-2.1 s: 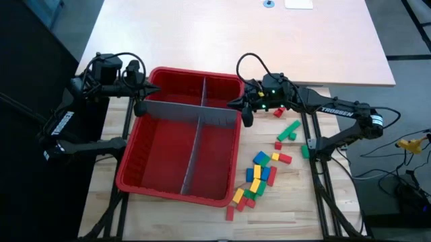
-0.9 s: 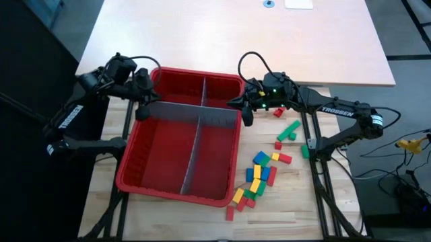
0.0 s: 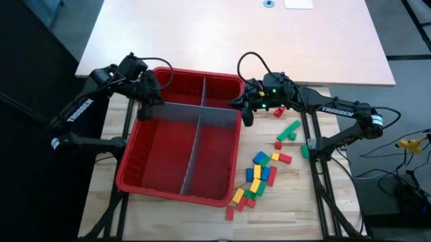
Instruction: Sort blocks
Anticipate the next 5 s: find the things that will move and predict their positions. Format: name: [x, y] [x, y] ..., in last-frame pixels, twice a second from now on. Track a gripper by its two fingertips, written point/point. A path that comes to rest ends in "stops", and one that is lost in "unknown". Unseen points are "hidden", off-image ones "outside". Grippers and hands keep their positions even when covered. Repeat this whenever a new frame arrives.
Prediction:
right gripper: [227, 105]/[227, 103] [227, 105]/[227, 103] [228, 106]/[228, 104] [226, 109]/[226, 107] [221, 118]/[221, 116] [216, 123]/[216, 121] [213, 126]/[213, 124] [212, 125]/[212, 123] [212, 125]/[212, 123] [212, 124]/[212, 122] [214, 119]/[214, 117]

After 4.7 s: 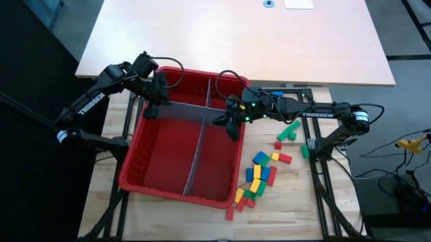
right gripper: [212, 123]/[212, 121] [215, 116]/[215, 114] [221, 114]/[222, 109] [226, 111]/[229, 103] [228, 111]/[232, 101] [228, 111]/[232, 102] [228, 112]/[232, 103] [229, 113]/[232, 108] [231, 114]/[232, 111] [233, 115]/[234, 113] [235, 118]/[235, 116]

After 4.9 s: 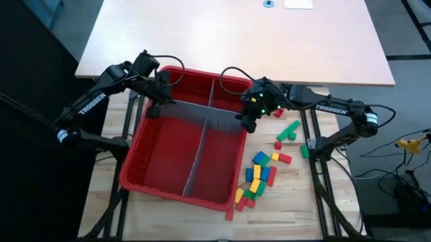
left gripper: [175, 104]/[176, 102] [175, 104]/[176, 102] [173, 103]/[174, 101] [169, 101]/[170, 99] [167, 103]/[169, 100] [172, 112]/[176, 108] [182, 124]/[185, 122] [201, 132]/[203, 130] [200, 134]/[204, 132] [193, 135]/[199, 133] [198, 136]/[202, 135]
right gripper: [235, 118]/[236, 116] [234, 120]/[234, 118] [232, 119]/[232, 117] [230, 115]/[232, 111] [232, 110]/[235, 103] [236, 102]/[237, 96] [237, 98]/[238, 93] stops

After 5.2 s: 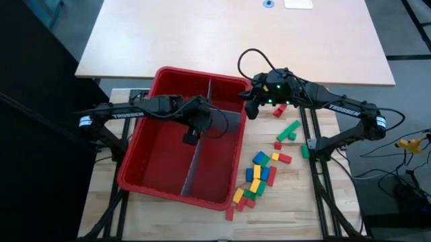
right gripper: [238, 97]/[238, 93] [238, 96]/[238, 93] [238, 96]/[238, 93] [233, 103]/[233, 101] [230, 104]/[230, 102] [227, 107]/[230, 101] [226, 108]/[229, 102] [225, 111]/[228, 104] [223, 113]/[227, 108] [225, 113]/[227, 110] [227, 115]/[229, 112]

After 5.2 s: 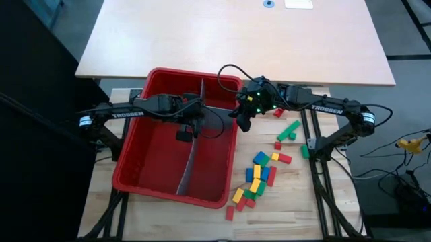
right gripper: [228, 116]/[229, 113] [232, 120]/[233, 118] [228, 113]/[230, 108] [224, 108]/[227, 100] [219, 108]/[223, 101] [219, 108]/[223, 102] [221, 108]/[224, 105] [225, 110]/[226, 107] [227, 112]/[228, 109] [228, 114]/[230, 111] [229, 114]/[231, 112]

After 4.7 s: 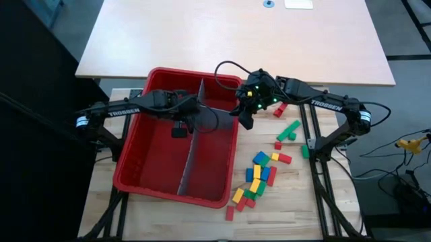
left gripper: [190, 133]/[193, 132] [190, 131]/[194, 129] [192, 127]/[198, 125] [196, 125]/[202, 123] [198, 128]/[205, 127] [197, 130]/[204, 128] [198, 129]/[205, 128] [197, 130]/[204, 129] [194, 141]/[200, 138] [198, 149]/[203, 145] [197, 149]/[203, 147]

